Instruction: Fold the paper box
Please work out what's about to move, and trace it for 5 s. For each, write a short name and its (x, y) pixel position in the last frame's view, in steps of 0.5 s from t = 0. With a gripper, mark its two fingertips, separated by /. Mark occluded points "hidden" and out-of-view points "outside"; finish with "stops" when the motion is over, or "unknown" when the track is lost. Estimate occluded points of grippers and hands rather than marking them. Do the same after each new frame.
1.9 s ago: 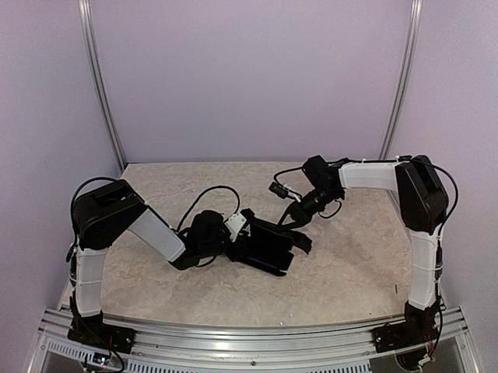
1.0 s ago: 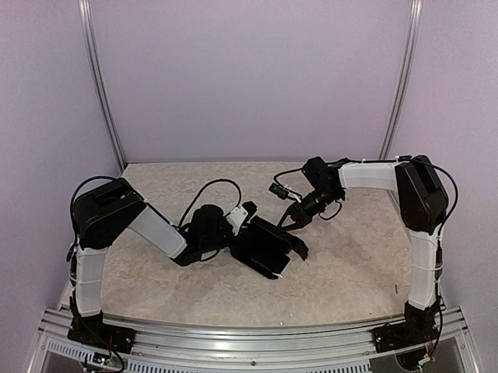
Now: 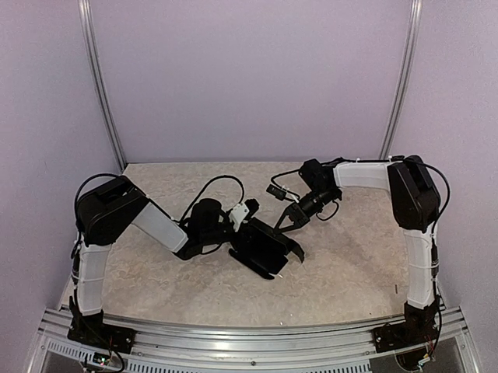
black paper box: (266, 247) (266, 248) (266, 250) (267, 252) (267, 253) (267, 253) (266, 253) (261, 252) (257, 250) (254, 250) (251, 250)
robot's left gripper: (256, 222)/(262, 231) (253, 227)/(258, 233) (257, 226)/(263, 234) (245, 233)/(253, 245) (240, 239)/(246, 249) (243, 238)/(246, 242) (249, 233)/(252, 237) (253, 230)/(257, 236) (255, 227)/(260, 235) (252, 230)/(257, 241) (246, 225)/(250, 234)

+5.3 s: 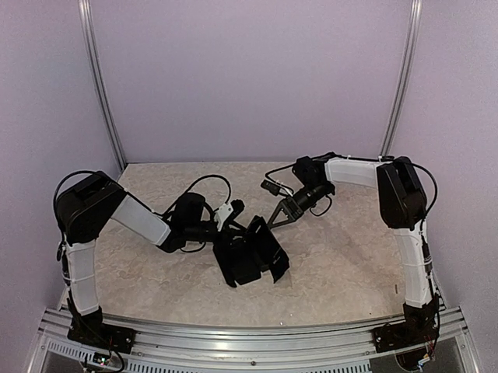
black paper box: (251, 250) (232, 256) (230, 256) (235, 257) (236, 258) (242, 265) (248, 256) (257, 240) (263, 238) stops
robot's left gripper: (245, 230)/(248, 237) (241, 239)/(244, 244) (239, 238)/(244, 241) (213, 219)/(229, 226) (196, 249)/(212, 252) (192, 273)/(209, 274) (186, 268)/(203, 270) (170, 235)/(188, 235) (206, 224)/(218, 229) (228, 224)/(236, 232) (241, 229)/(246, 236)
robot's right gripper: (269, 227)/(270, 227) (257, 236)/(258, 236) (253, 232)/(256, 232) (274, 228)/(279, 227) (264, 248)/(269, 245) (263, 246)/(264, 245) (264, 249)/(265, 249) (276, 216)/(277, 215) (280, 219)/(280, 219) stops

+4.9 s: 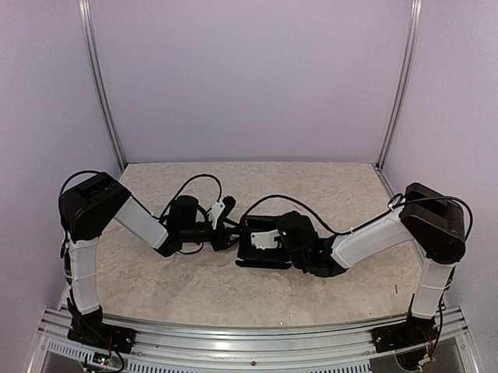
robot's left gripper: (240, 227)/(245, 235) (243, 228)/(248, 235) (241, 227)/(248, 237) (237, 233)/(245, 242) (244, 224)/(251, 233) (248, 221)/(252, 225) (247, 219)/(250, 221) (249, 221)/(252, 223) (254, 215)/(256, 216) (241, 224)/(251, 232) (240, 221)/(251, 230)
robot's right gripper: (278, 218)/(278, 218) (278, 223)/(278, 222) (278, 223)/(278, 222) (279, 223)/(279, 223) (280, 223)/(280, 222) (281, 226)/(281, 223) (262, 226)/(263, 212) (264, 217)/(267, 209) (263, 224)/(267, 220) stops

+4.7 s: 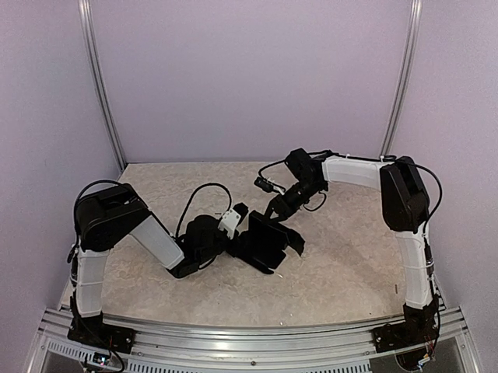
black paper box: (265, 242) (265, 242) (265, 242) (265, 242) (262, 243) (261, 243) (261, 243) (261, 242) (260, 241) (255, 244) (250, 247)
robot's left gripper: (241, 222)/(252, 231) (234, 215)/(247, 226) (238, 193)/(254, 203) (243, 200)/(255, 203) (248, 211)/(258, 213) (235, 220)/(246, 225) (241, 225)/(249, 233) (248, 220)/(253, 224) (254, 218)/(257, 221) (245, 221)/(247, 222) (233, 233)/(236, 233)
robot's right gripper: (264, 223)/(268, 221) (268, 219)/(273, 215) (310, 225)/(315, 218) (313, 237)/(316, 231) (297, 249)/(299, 242) (297, 249)/(299, 239) (308, 241)/(310, 230) (314, 243)/(317, 233) (315, 243)/(318, 233) (298, 249)/(300, 240) (285, 249)/(284, 240)

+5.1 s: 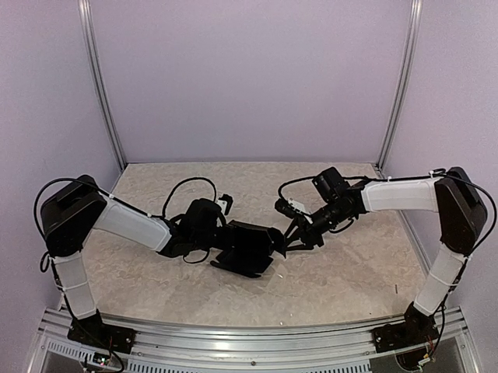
black paper box: (249, 248) (251, 250) (248, 250) (246, 250) (248, 246) (252, 242) (257, 235) (260, 228) (255, 251) (256, 268) (257, 271)
robot's left gripper: (233, 233)/(236, 233) (235, 236)/(237, 236) (235, 236)/(237, 236) (233, 237)/(235, 237) (232, 234)/(234, 234) (235, 232)/(237, 232) (238, 230)/(243, 230) (241, 227)/(251, 226) (207, 186)/(223, 185) (240, 231)/(250, 233) (247, 235)/(255, 242)
robot's right gripper: (283, 249)/(283, 241) (297, 233)/(297, 227) (280, 243)/(280, 236) (273, 245)/(273, 239) (269, 240)/(272, 234) (267, 238)/(271, 232) (273, 225)/(278, 221) (274, 217)/(279, 213) (267, 238)/(267, 233) (270, 261)/(270, 258) (269, 265)/(270, 264)

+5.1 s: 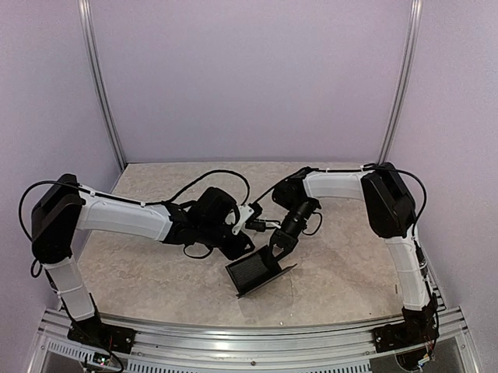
black paper box: (257, 271) (257, 269) (261, 263) (261, 258) (261, 250) (257, 246) (254, 237) (261, 241) (268, 253) (264, 253) (267, 243)
robot's left gripper: (246, 242)/(253, 249) (245, 252)/(248, 255) (242, 256)/(245, 258) (238, 261)/(241, 263) (235, 254)/(239, 257) (234, 257)/(237, 260) (234, 257)/(237, 259) (206, 226)/(218, 229) (200, 232)/(211, 235) (200, 237)/(211, 240) (204, 244)/(215, 247)
robot's right gripper: (270, 265)/(270, 264) (269, 262)/(270, 260) (269, 256)/(272, 253) (268, 253)/(270, 251) (266, 244)/(268, 241) (259, 241)/(261, 237) (258, 231)/(259, 229) (260, 231)/(260, 229) (266, 245)/(268, 240) (266, 245)/(267, 243) (270, 234)/(271, 232)

